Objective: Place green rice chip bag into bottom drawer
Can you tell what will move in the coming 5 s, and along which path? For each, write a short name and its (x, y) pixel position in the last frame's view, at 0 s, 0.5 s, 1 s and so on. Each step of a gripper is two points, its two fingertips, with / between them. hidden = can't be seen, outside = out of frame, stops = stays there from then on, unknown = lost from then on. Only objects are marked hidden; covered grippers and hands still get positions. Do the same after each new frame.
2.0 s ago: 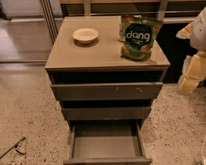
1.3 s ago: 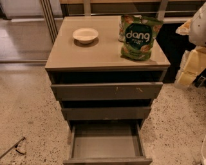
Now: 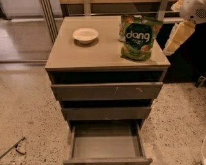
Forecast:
green rice chip bag: (139, 37) (139, 37) (139, 37) (139, 37) (137, 38) (136, 38) (136, 39) (136, 38) (138, 38) (140, 37) (145, 38)
robot gripper with yellow fingers: (166, 53)/(171, 8) (155, 46)/(163, 4) (148, 45)/(156, 6) (143, 45)/(150, 11) (140, 44)/(146, 18) (139, 42)/(143, 25) (140, 38)/(142, 31) (141, 38)/(143, 31) (146, 37)/(147, 30) (150, 37)/(151, 29) (155, 38)/(156, 30)

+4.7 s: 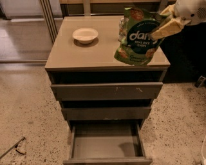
green rice chip bag: (141, 37) (146, 39) (152, 41) (150, 53) (148, 76) (145, 100) (143, 112) (141, 124) (138, 132) (134, 137) (133, 138)
robot gripper with yellow fingers: (151, 36)/(152, 28) (157, 39)/(158, 31) (163, 43)/(164, 34) (161, 54)/(162, 45) (157, 77)/(158, 69) (154, 100)/(154, 93) (151, 112)/(151, 106) (149, 124)/(148, 118) (145, 132)/(144, 126) (141, 137)/(140, 132) (140, 139)/(139, 134)

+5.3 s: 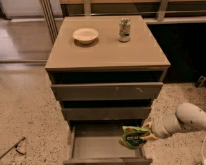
green rice chip bag: (134, 138) (133, 136) (131, 135) (130, 135) (128, 136) (126, 136) (122, 136) stops
robot gripper with yellow fingers: (140, 138)/(139, 133) (138, 136)/(136, 131) (136, 135)/(134, 130) (134, 135)/(133, 131) (133, 136)/(132, 131) (130, 136)/(129, 132) (127, 136)/(125, 131) (126, 136)/(125, 132) (127, 139)/(125, 130) (129, 143)/(126, 125) (131, 147)/(126, 121)

